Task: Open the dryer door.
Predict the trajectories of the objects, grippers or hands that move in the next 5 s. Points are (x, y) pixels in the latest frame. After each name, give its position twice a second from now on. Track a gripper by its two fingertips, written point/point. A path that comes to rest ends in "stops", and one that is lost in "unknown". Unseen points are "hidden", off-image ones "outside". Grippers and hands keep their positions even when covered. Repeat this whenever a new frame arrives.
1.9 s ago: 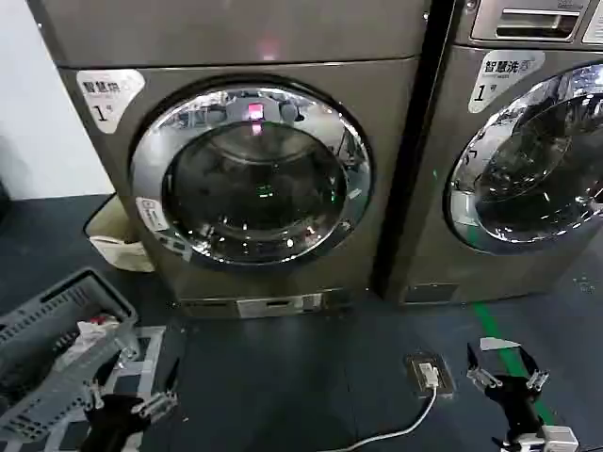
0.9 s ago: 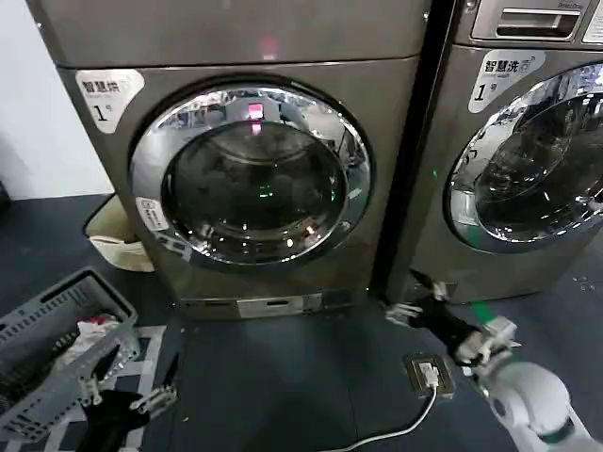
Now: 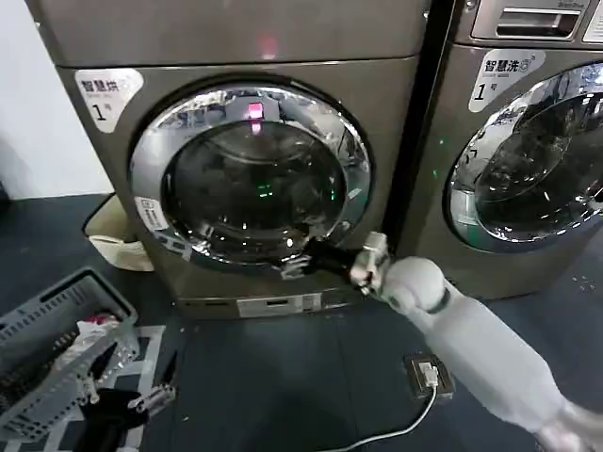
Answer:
round chrome and glass dryer door: (251, 175) (251, 175) (251, 175) (251, 175) (251, 175) (249, 178) (246, 189) (250, 210) (259, 233) (284, 255) (313, 265)
left gripper: (117, 342)/(176, 350) (115, 340)/(175, 347) (113, 339)/(174, 346) (112, 338)/(174, 344) (111, 337)/(174, 343) (102, 333)/(165, 334) (65, 316)/(124, 319) (68, 294)/(122, 301) (93, 276)/(141, 289) (158, 272)/(198, 299) (208, 273)/(245, 309)
right gripper: (258, 261)/(290, 226) (207, 250)/(236, 212) (167, 242)/(196, 202) (152, 242)/(183, 202) (138, 240)/(169, 199) (131, 254)/(159, 208) (140, 289)/(161, 237) (170, 338)/(176, 281) (210, 387)/(201, 325) (275, 426)/(254, 357) outside

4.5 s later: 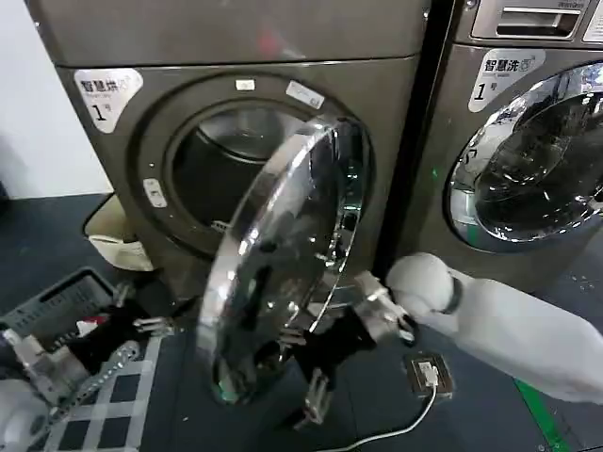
round chrome and glass dryer door: (284, 255) (313, 265) (343, 275) (380, 281) (432, 279) (472, 265) (483, 232) (484, 206) (483, 203) (484, 207) (485, 210)
left gripper: (158, 272)/(198, 299) (208, 273)/(245, 309) (258, 273)/(293, 320) (307, 264)/(342, 319) (355, 247)/(393, 303) (393, 236)/(425, 288) (413, 208)/(447, 263) (429, 194)/(467, 239) (428, 198)/(466, 240) (412, 217)/(449, 263) (358, 238)/(394, 287)

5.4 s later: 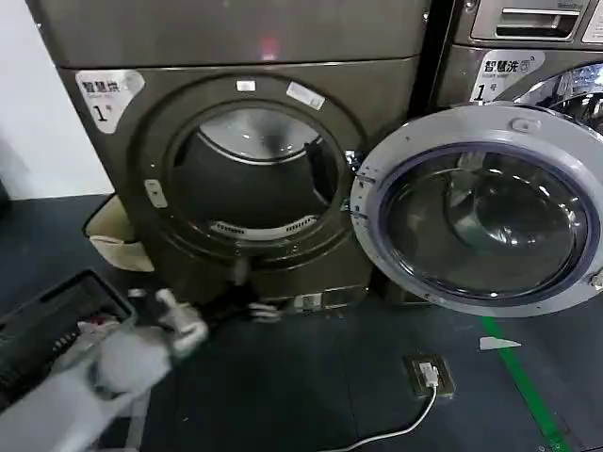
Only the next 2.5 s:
left gripper: (263, 254)/(295, 303) (154, 276)/(179, 308) (77, 309)/(96, 324) (65, 326)/(83, 335) (62, 331)/(79, 339) (64, 333)/(80, 341)

